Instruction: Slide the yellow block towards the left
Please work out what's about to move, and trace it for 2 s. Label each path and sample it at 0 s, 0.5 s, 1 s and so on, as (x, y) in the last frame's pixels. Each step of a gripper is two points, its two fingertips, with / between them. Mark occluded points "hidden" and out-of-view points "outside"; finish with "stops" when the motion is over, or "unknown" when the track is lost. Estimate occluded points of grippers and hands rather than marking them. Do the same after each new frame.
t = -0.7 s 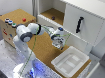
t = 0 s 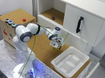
gripper: (58, 45)/(55, 43) (59, 45)/(54, 42) (60, 44)/(55, 42) (62, 47)/(57, 45) (61, 48)/(58, 47)

